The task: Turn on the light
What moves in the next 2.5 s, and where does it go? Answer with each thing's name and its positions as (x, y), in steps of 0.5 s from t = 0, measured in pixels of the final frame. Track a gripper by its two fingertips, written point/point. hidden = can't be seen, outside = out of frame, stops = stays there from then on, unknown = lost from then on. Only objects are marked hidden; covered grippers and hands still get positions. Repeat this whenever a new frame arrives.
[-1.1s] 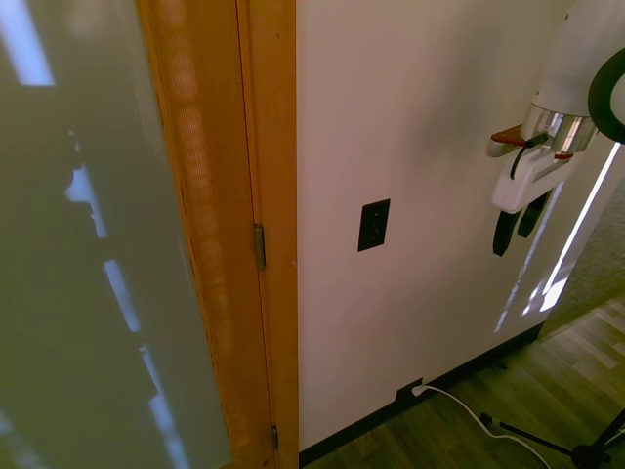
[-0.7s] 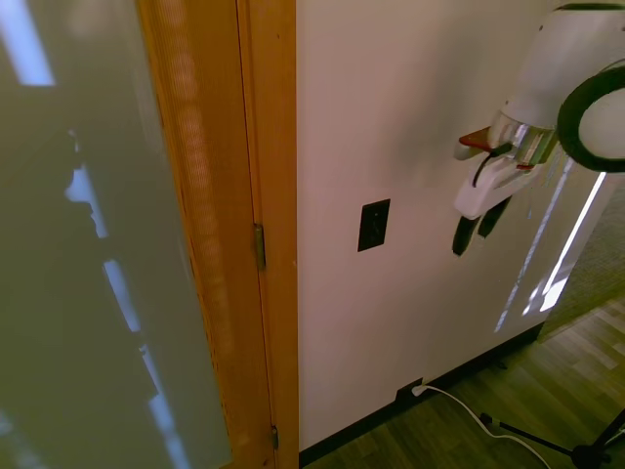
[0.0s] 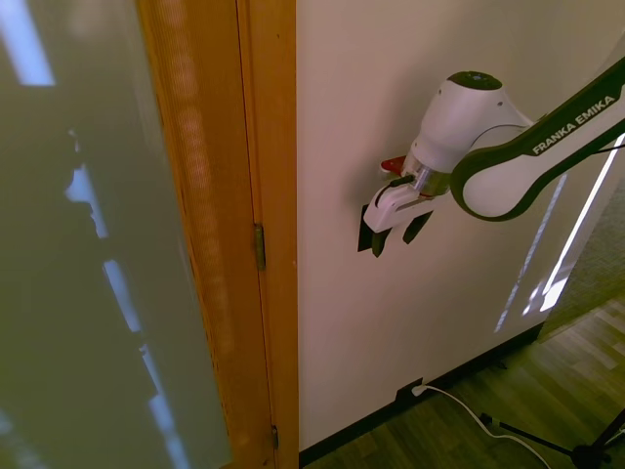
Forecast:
white robot gripper with black fingers: (377, 257)/(406, 243) (366, 247)/(398, 238) (368, 246)/(395, 238) (374, 238)/(390, 233) (378, 226)/(387, 223) (380, 219)/(385, 217)

